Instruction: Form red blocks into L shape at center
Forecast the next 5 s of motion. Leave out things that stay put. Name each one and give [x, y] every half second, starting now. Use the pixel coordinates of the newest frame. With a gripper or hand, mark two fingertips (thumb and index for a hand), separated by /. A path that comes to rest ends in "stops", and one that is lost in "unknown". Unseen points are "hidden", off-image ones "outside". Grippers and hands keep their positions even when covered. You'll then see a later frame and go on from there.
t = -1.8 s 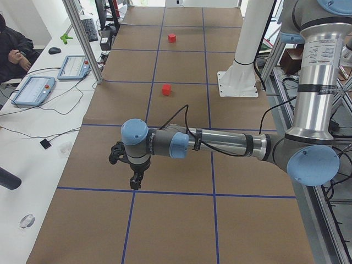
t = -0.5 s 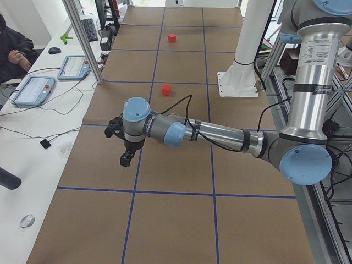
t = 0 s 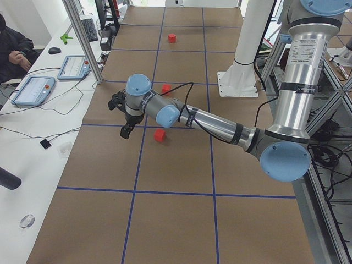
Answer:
robot's left gripper: [127, 137]/[138, 124] [139, 116]/[144, 102] [150, 95]/[152, 82] [161, 91]/[162, 79] [165, 88]/[168, 78] [164, 88]/[167, 79] [164, 90]/[168, 81] [165, 90]/[169, 82] [166, 92]/[170, 84] [166, 93]/[169, 85] [166, 92]/[168, 87]

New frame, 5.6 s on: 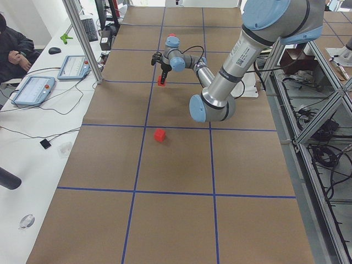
robot's left gripper: [162, 84]/[164, 79] [158, 78]/[160, 74] [158, 80]/[159, 75] [160, 80]/[161, 76] [162, 81]/[163, 77] [162, 82]/[163, 77] [162, 82]/[164, 74] [158, 77]/[160, 69] [151, 78]/[153, 68] [141, 92]/[146, 81] [139, 107]/[145, 96]
robot's right gripper: [178, 5]/[179, 1] [178, 5]/[179, 1] [178, 5]/[179, 1] [178, 5]/[179, 1] [178, 5]/[179, 1] [178, 5]/[179, 1] [178, 5]/[179, 1] [173, 4]/outside [172, 14]/[170, 10] [172, 22]/[169, 18] [174, 28]/[170, 24]

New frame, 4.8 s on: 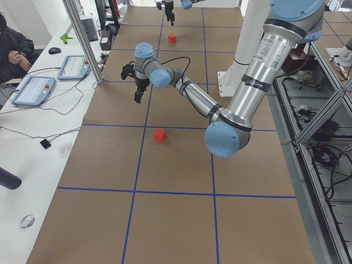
red cube: [172, 38] [172, 38] [172, 38] [172, 38] [172, 38] [170, 37] [166, 35] [168, 45] [172, 59] [176, 71] [174, 76]
robot's left gripper: [139, 101]/[144, 90] [139, 111]/[145, 99] [140, 115]/[145, 103] [140, 115]/[145, 104] [141, 117]/[146, 106] [140, 117]/[146, 105] [141, 120]/[147, 107] [143, 126]/[148, 114] stops
robot's right gripper: [172, 25]/[169, 21] [175, 31]/[171, 27] [176, 36]/[172, 32] [176, 38]/[171, 34] [175, 40]/[171, 36] [174, 39]/[171, 37] [168, 36]/[166, 34] [166, 46]/[165, 42] [173, 62]/[173, 58] [175, 75]/[175, 71] [174, 79]/[174, 75]

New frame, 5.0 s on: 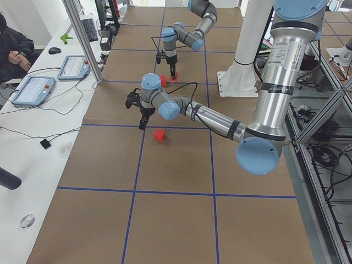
red cube: [174, 76] [173, 78] [172, 79] [171, 79] [170, 79] stops
hand on the left: [18, 52]/[20, 56] [18, 52]/[20, 56] [18, 52]/[20, 56] [18, 52]/[20, 56] [18, 52]/[20, 56] [18, 52]/[20, 56] [18, 52]/[20, 56] [18, 52]/[20, 57] [18, 52]/[20, 57] [12, 47]/[17, 53] [8, 38]/[14, 45]
robot's right gripper: [174, 79]/[174, 75] [172, 80]/[172, 76] [171, 81]/[171, 77] [171, 81]/[171, 77] [170, 81]/[170, 77] [170, 81]/[170, 77] [169, 81]/[170, 77] [169, 82]/[169, 77] [168, 81]/[168, 76] [165, 76]/[166, 69] [161, 66]/[163, 59]

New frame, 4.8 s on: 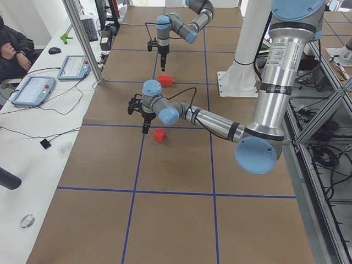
red cube: [159, 135] [159, 135] [159, 135] [159, 135] [159, 135] [159, 135] [159, 134] [159, 133] [159, 131] [155, 119] [154, 107]
hand on the left: [9, 44]/[14, 51] [8, 32]/[13, 38] [7, 19]/[11, 25] outside outside outside outside outside outside outside outside
robot's left gripper: [145, 133]/[149, 120] [151, 131]/[156, 119] [153, 135]/[159, 123] [155, 137]/[161, 126] [156, 139]/[162, 128] [157, 140]/[162, 129] [157, 140]/[162, 129] [157, 139]/[161, 130] [156, 135]/[159, 128] [152, 123]/[154, 117] [152, 111]/[150, 105]
robot's right gripper: [163, 71]/[164, 64] [160, 61]/[162, 55] [159, 59]/[161, 53] [159, 59]/[161, 53] [159, 59]/[161, 53] [159, 59]/[161, 53] [160, 60]/[161, 53] [160, 60]/[162, 54] [160, 60]/[161, 54] [159, 58]/[161, 52] [158, 52]/[159, 45]

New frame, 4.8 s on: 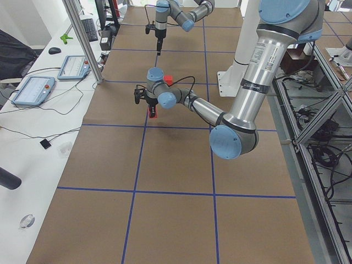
red cube: [152, 113] [155, 100] [156, 92] [156, 86] [157, 85] [159, 86] [160, 85] stops
black computer mouse: [54, 51] [54, 51] [54, 51] [54, 51] [54, 51] [54, 51] [54, 51] [54, 51] [54, 51] [60, 51] [74, 51]
hand on the left: outside outside outside outside outside outside outside outside outside [39, 38]/[45, 36] [56, 51]/[58, 48]
hand on the right: outside outside outside outside outside outside outside outside outside [42, 32]/[46, 33] [53, 48]/[58, 46]
robot's left gripper: [151, 117]/[151, 110] [155, 106]/[151, 100] [161, 93]/[156, 89] [160, 89]/[153, 87] [159, 88]/[152, 86] [163, 89]/[155, 88] [164, 88]/[157, 88] stops
robot's right gripper: [159, 55]/[160, 49] [157, 46]/[158, 40] [159, 37]/[158, 31] [163, 34]/[161, 28] [166, 33]/[163, 28] [168, 32]/[166, 27] stops

